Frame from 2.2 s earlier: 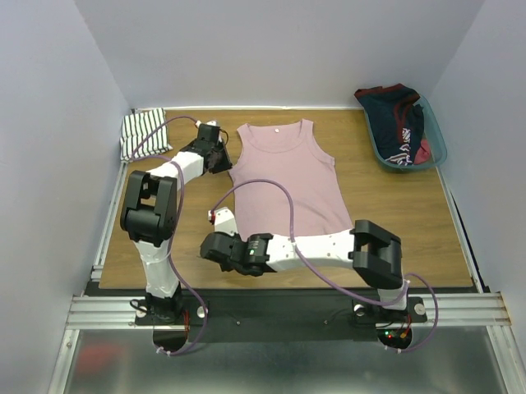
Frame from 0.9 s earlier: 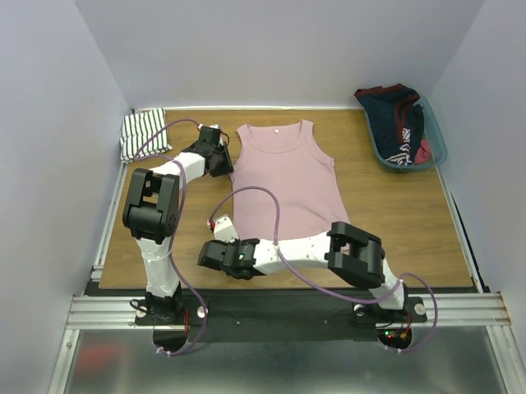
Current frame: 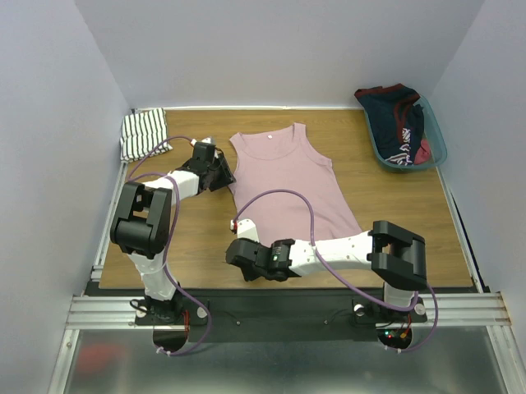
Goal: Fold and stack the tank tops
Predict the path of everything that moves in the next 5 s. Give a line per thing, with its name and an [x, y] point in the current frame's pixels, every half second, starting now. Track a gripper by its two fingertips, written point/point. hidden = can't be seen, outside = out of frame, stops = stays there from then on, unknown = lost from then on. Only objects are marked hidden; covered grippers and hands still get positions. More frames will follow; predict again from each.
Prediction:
pink tank top: [289, 192] [289, 192] [287, 193] [266, 195] [272, 196] [277, 199] [279, 199] stops
robot's left gripper: [226, 184]/[236, 179] [227, 185]/[233, 182] [226, 180]/[226, 180] [208, 170]/[208, 170] [230, 159]/[230, 159] [249, 168]/[249, 168] [252, 166]/[252, 166] [257, 173]/[257, 173] [254, 173]/[263, 171] [256, 157]/[265, 154] [263, 224]/[265, 223]
robot's right gripper: [245, 269]/[246, 269] [245, 269]/[245, 268] [242, 271]/[243, 271] [219, 273]/[219, 273] [237, 257]/[237, 257] [263, 264]/[263, 264] [268, 264]/[268, 264] [273, 267]/[274, 267] [269, 263]/[280, 262] [298, 203]/[309, 206] [305, 179]/[315, 181]

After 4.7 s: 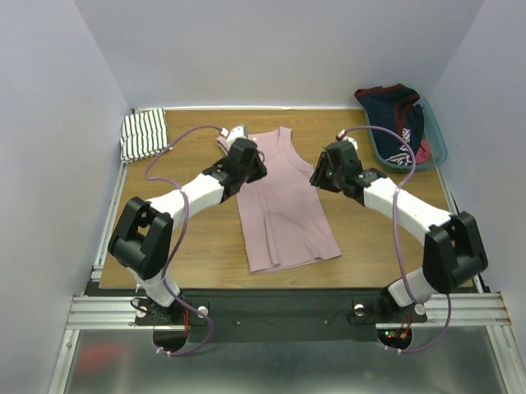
robot's left gripper: [261, 170]/[266, 168] [259, 229]/[260, 228] [253, 210]/[255, 210] [251, 203]/[260, 202] [291, 250]/[299, 253] [298, 265]/[308, 270] [296, 272]/[306, 277] [296, 273]/[305, 278] [300, 277]/[304, 280] [304, 278]/[305, 278] [307, 275]/[308, 276]
robot's right gripper: [309, 181]/[319, 184] [304, 179]/[313, 180] [317, 193]/[327, 196] [318, 201]/[333, 206] [333, 196]/[344, 201] [335, 203]/[345, 207] [337, 202]/[345, 205] [337, 200]/[345, 204] [336, 196]/[346, 200] stops

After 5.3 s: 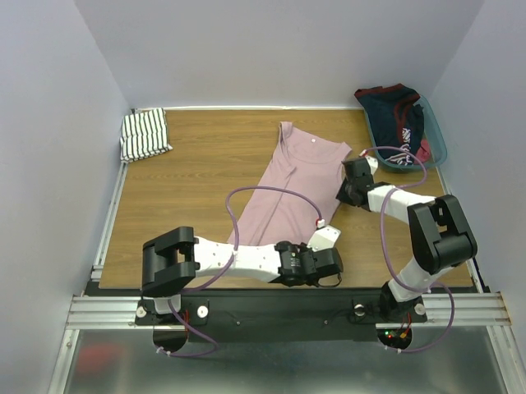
robot's left gripper: [312, 273]/[313, 274] [307, 270]/[308, 270] [290, 256]/[291, 256] [277, 252]/[277, 252] [271, 254]/[272, 254] [268, 255]/[269, 255] [262, 254]/[270, 255] [276, 226]/[280, 226] [263, 226]/[264, 226] stops
robot's right gripper: [340, 196]/[344, 197] [341, 181]/[343, 182] [326, 171]/[329, 172] [307, 168]/[310, 168] [300, 168]/[303, 169] [299, 170]/[303, 171] [293, 169]/[309, 171] [286, 147]/[303, 150] [276, 140]/[287, 141] [268, 122]/[277, 122] [265, 129]/[272, 129]

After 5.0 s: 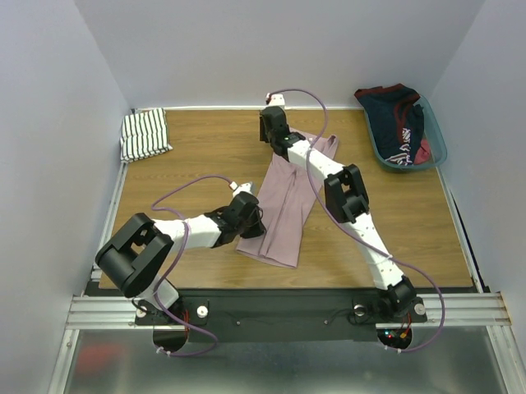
robot's left gripper: [264, 230]/[265, 230] [262, 230]/[262, 230] [259, 231]/[260, 231] [259, 232]/[259, 232] [259, 233]/[259, 233] [257, 235]/[257, 235] stops
robot's right gripper: [265, 129]/[272, 129] [282, 132]/[289, 132] [294, 130]/[300, 131] [300, 127]/[302, 128] [296, 130]/[306, 135] [296, 130]/[307, 136] [301, 139]/[308, 143] [298, 123]/[300, 124] [301, 136]/[303, 137] [312, 120]/[315, 122] [337, 153]/[339, 154]

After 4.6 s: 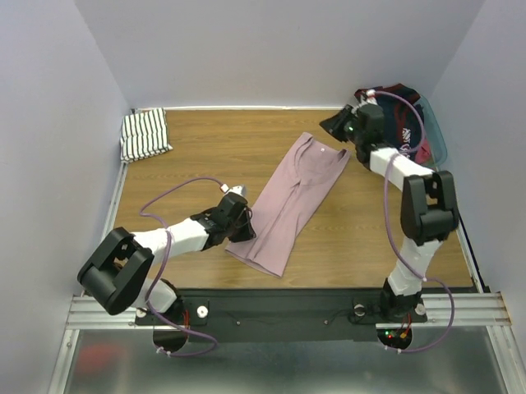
robot's left gripper: [255, 235]/[255, 235] [254, 234]/[255, 234] [254, 235]/[254, 235] [261, 221]/[262, 221] [272, 190]/[274, 190] [264, 183]/[269, 183] [226, 232]/[231, 229] [215, 246]/[223, 235] [215, 253]/[223, 242] [219, 251]/[227, 241] [222, 249]/[231, 239]
robot's right gripper: [321, 123]/[324, 125] [335, 152]/[336, 153] [329, 145]/[330, 146] [322, 138]/[326, 141] [338, 118]/[347, 124] [325, 166]/[334, 170] [278, 231]/[289, 229] [268, 277]/[280, 267] [268, 283]/[280, 269] [273, 283]/[283, 269] [273, 278]/[280, 267]

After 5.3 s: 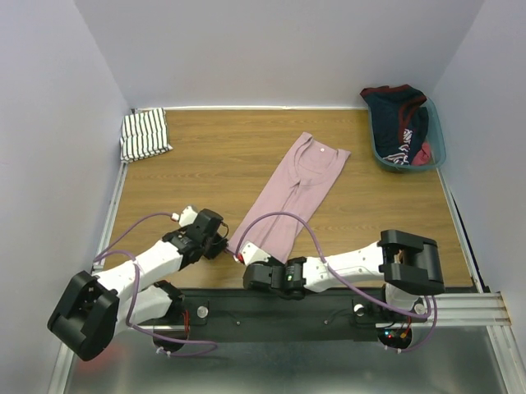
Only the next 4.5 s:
pink tank top: [288, 203] [285, 204] [273, 203] stops
robot's left gripper: [225, 246]/[226, 244] [219, 229]/[219, 229] [200, 221]/[200, 221] [190, 223]/[202, 211] [192, 231]/[203, 219] [196, 232]/[204, 223] [202, 226]/[202, 226] [196, 222]/[196, 222] [189, 207]/[189, 207] [203, 195]/[203, 195]
robot's right gripper: [274, 275]/[278, 270] [255, 278]/[257, 275] [231, 285]/[234, 281] [228, 276]/[235, 267] [223, 271]/[231, 260] [228, 272]/[236, 260] [230, 266]/[232, 264] [218, 268]/[218, 267] [208, 261]/[209, 260] [224, 241]/[224, 241]

